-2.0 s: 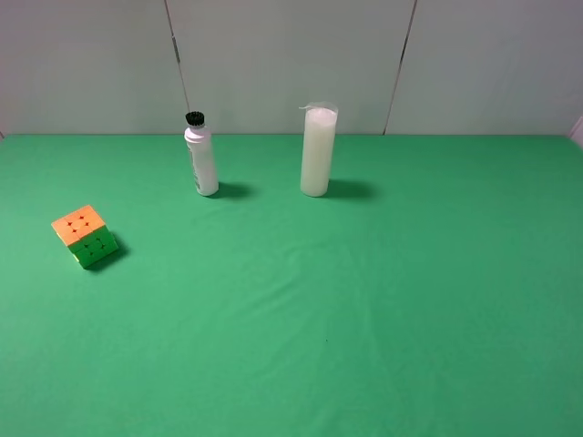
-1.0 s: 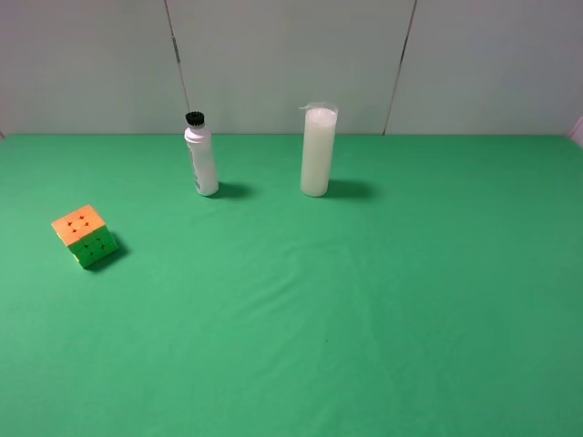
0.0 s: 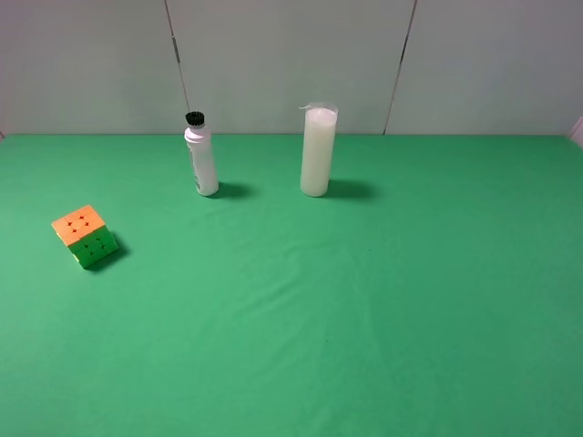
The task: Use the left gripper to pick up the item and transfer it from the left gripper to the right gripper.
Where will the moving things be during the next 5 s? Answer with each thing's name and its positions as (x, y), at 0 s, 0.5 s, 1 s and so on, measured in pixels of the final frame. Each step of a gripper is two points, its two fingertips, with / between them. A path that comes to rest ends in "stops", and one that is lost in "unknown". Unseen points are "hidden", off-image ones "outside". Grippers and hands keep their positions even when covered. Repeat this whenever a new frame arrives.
Rubik's cube: (86, 237) (86, 237) (86, 237) (86, 237) (86, 237) (86, 237) (86, 237) (86, 237) (86, 237) (85, 237) (74, 216)
left gripper: outside outside outside (43, 228)/(25, 197) (58, 230)/(41, 199) (80, 236)/(63, 205) (94, 250)/(76, 218) (103, 263)/(85, 229) (100, 261)/(86, 232) (93, 260)/(79, 233) (82, 240)/(67, 214)

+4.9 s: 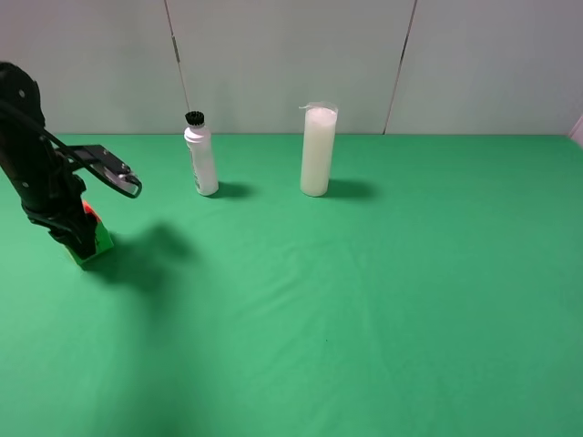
Rubik's cube: (81, 233) (81, 194) (108, 184) (153, 180) (198, 169) (230, 148) (259, 126) (305, 132) (314, 134) stops
left gripper: (89, 256)/(75, 229) (90, 222)/(73, 196) (118, 215)/(98, 188) (166, 210)/(140, 188) (218, 195)/(185, 187) (257, 171)/(220, 178) (289, 144)/(249, 162) (334, 139)/(297, 169) (342, 142)/(306, 172) stops
right gripper: outside outside outside outside outside outside (531, 174)/(581, 132) (479, 170)/(554, 122) (388, 184)/(455, 118) (330, 177)/(393, 102) (298, 171)/(359, 94)

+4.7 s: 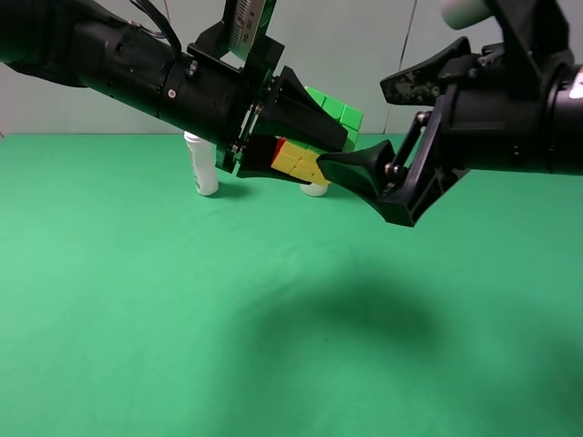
Rubik's cube: (317, 136) (317, 136) (317, 136) (316, 137) (315, 140) (316, 143) (314, 151) (310, 161) stops
left gripper: (344, 143)/(310, 174) (344, 143)/(310, 174) (344, 143)/(310, 174) (343, 146)/(309, 176) (342, 152)/(308, 181) (342, 157)/(309, 186) (343, 150)/(304, 185) (336, 137)/(293, 180) (311, 129)/(272, 170) (281, 122)/(240, 154) (253, 101)/(195, 132)
right gripper: (319, 166)/(383, 91) (282, 176)/(340, 96) (256, 184)/(308, 101) (252, 185)/(295, 110) (257, 179)/(293, 118) (261, 172)/(293, 122) stops

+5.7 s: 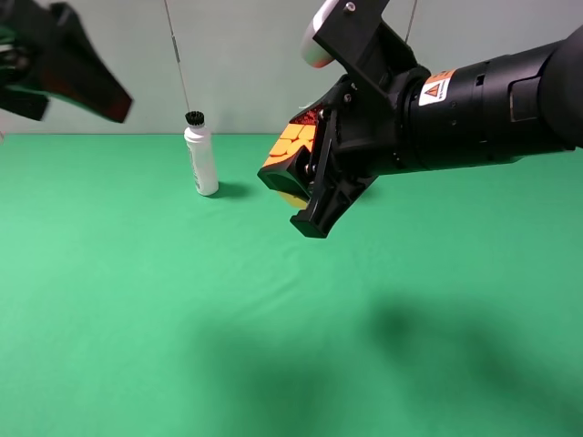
Rubik's cube: (309, 164) (309, 164) (309, 164) (309, 164) (312, 176) (329, 189) (374, 200) (418, 211) (438, 228) (440, 240) (439, 249)
right gripper: (260, 177)/(291, 125) (260, 177)/(291, 125) (260, 177)/(291, 125) (260, 177)/(291, 125) (262, 189)/(293, 139) (281, 201)/(309, 154) (331, 205)/(354, 166) (382, 210)/(398, 178) (404, 225)/(417, 195) (406, 237)/(418, 207) (406, 247)/(417, 214)

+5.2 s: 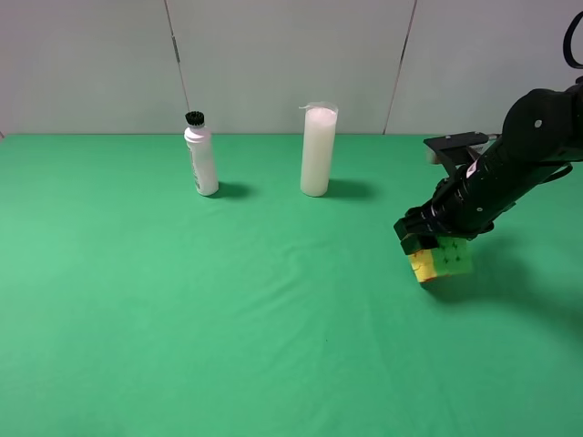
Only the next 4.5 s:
right gripper: (405, 249)/(416, 216) (397, 244)/(410, 203) (407, 218)/(417, 178) (463, 198)/(494, 156) (530, 227)/(558, 185) outside outside outside outside outside

